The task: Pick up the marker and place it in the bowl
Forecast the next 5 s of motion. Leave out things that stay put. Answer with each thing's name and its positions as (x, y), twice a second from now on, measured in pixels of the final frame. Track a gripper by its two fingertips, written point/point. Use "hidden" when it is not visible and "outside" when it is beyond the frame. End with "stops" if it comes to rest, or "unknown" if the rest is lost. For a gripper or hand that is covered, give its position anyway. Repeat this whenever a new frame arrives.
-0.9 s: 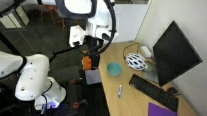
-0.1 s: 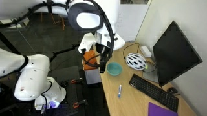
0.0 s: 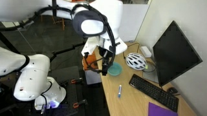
blue and white marker: (120, 91) (120, 91) (120, 91) (120, 91) (120, 91) (120, 91) (120, 91) (120, 91) (119, 90) (124, 84) (117, 73)
black robot gripper: (104, 75)/(105, 67) (111, 88)/(113, 79) (112, 89)/(115, 81) (113, 87)/(118, 80) (114, 86)/(121, 83) (116, 87)/(124, 86) (117, 87)/(124, 88) (118, 88)/(122, 88) (118, 86)/(121, 86) (121, 81)/(124, 80) (114, 71)/(116, 70)

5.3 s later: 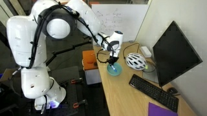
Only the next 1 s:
black robot gripper: (110, 65)/(112, 64) (111, 64)/(115, 62) (112, 63)/(118, 60)

